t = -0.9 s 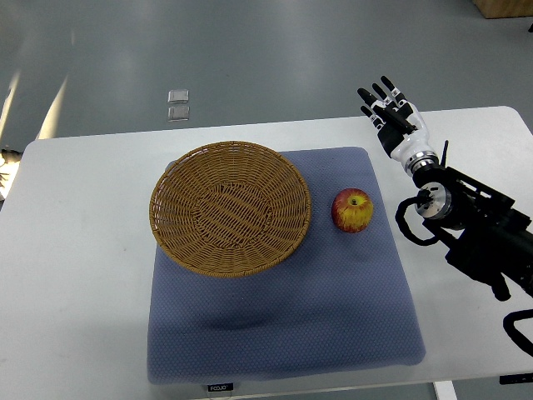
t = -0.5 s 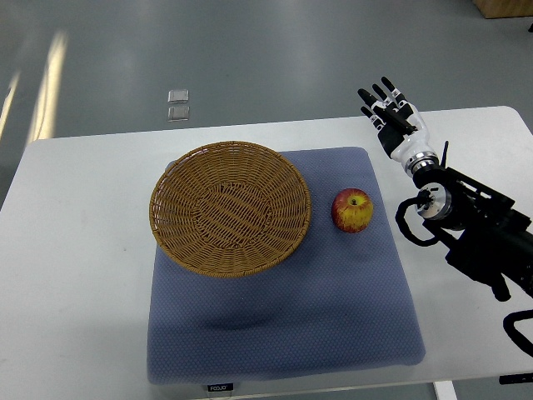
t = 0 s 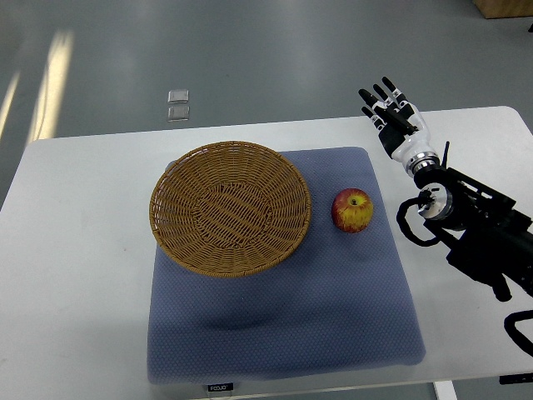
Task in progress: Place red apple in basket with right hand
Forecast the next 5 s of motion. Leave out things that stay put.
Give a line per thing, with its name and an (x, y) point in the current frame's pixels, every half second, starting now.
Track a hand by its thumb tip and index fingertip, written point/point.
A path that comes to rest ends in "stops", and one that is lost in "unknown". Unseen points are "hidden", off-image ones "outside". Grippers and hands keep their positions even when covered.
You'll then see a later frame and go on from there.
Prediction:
red apple: (352, 210) (352, 210) (352, 210) (352, 210) (352, 210) (352, 210) (352, 210) (352, 210) (353, 211) (353, 200) (342, 170)
white and black robot hand: (361, 91)/(384, 78) (363, 88)/(387, 76) (370, 77)/(396, 58) (372, 74)/(389, 34) (362, 108)/(344, 42) (367, 177)/(318, 132) (372, 215)/(319, 183) (373, 228)/(320, 198) (369, 229)/(325, 205) (367, 217)/(328, 196) (355, 189)/(318, 167)

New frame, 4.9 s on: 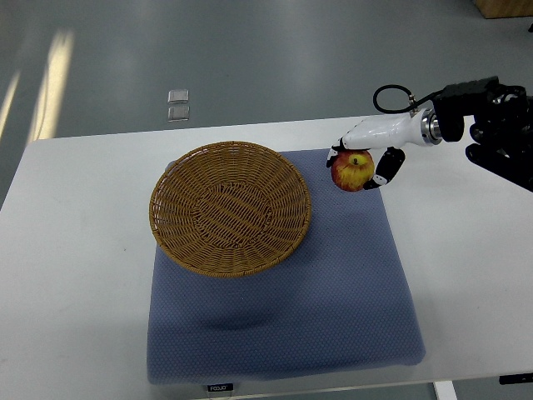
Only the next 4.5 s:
red apple: (352, 169) (301, 175) (266, 183) (256, 194) (246, 204) (240, 214) stops
white and black robot hand: (366, 188)/(328, 166) (315, 193)/(276, 172) (281, 201)/(241, 179) (271, 212)/(230, 190) (261, 223)/(220, 201) (258, 225)/(210, 198) (268, 179)/(215, 142) (264, 117)/(235, 52) (308, 93)/(304, 51) (352, 68)/(373, 51)

